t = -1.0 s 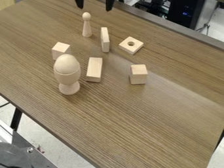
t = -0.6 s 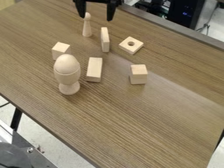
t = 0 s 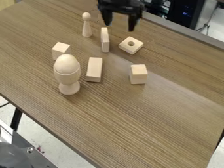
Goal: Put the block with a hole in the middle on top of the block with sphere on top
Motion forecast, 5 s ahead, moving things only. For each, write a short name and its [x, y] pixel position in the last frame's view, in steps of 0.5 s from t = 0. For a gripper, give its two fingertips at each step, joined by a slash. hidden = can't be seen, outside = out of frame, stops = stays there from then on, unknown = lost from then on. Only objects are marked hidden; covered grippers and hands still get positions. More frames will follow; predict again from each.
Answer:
square wooden block with hole: [131, 45] [131, 45] [131, 45] [131, 45] [130, 45] [129, 43] [126, 31] [116, 15] [105, 8] [93, 4] [90, 11]
robot gripper: [108, 26]/[131, 31] [115, 37]/[137, 43] [118, 39]/[139, 46] [120, 41]/[141, 48] [121, 43]/[140, 49] [119, 43]/[139, 49] [115, 31]/[137, 37] [104, 15]/[128, 21] [93, 8]/[117, 13] [82, 5]/[105, 7] [78, 13]/[102, 14]

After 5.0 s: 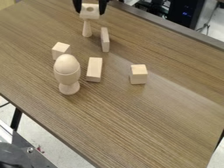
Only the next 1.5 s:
square wooden block with hole: [90, 11] [87, 12] [85, 12] [84, 10]
robot gripper: [78, 13]/[102, 14] [76, 14]/[99, 16] [74, 14]/[97, 15] [73, 12]/[95, 13]

